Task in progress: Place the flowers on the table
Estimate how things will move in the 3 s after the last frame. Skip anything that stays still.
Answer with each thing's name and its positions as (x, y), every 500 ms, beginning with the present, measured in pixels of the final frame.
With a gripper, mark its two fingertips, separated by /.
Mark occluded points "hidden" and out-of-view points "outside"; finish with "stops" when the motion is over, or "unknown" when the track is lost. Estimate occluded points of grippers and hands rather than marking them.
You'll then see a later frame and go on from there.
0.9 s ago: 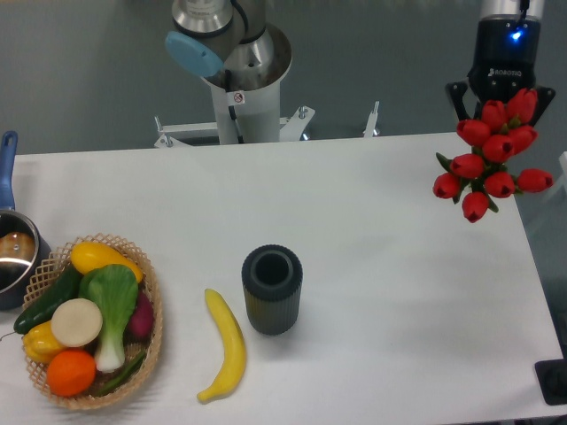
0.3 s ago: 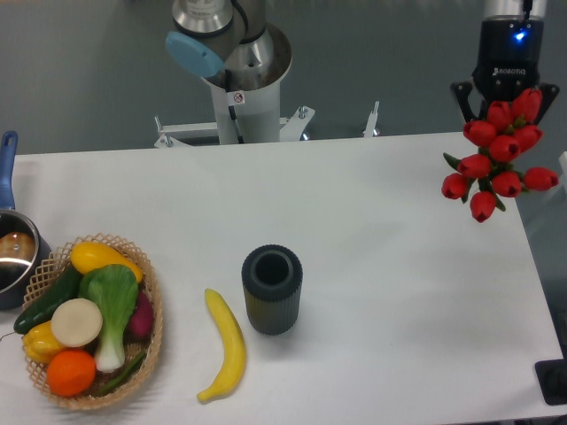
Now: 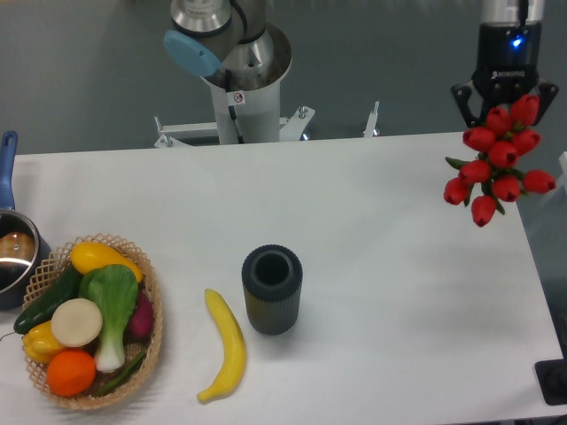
red tulip bouquet: (500, 162) (461, 197) (431, 232) (414, 258) (409, 280) (413, 284) (413, 284)
gripper: (513, 149)/(487, 150) (486, 165)/(461, 165) (446, 217)/(424, 214) (430, 242)/(410, 237) (427, 250)/(401, 244) (460, 250)/(408, 240) (503, 216)/(446, 208)

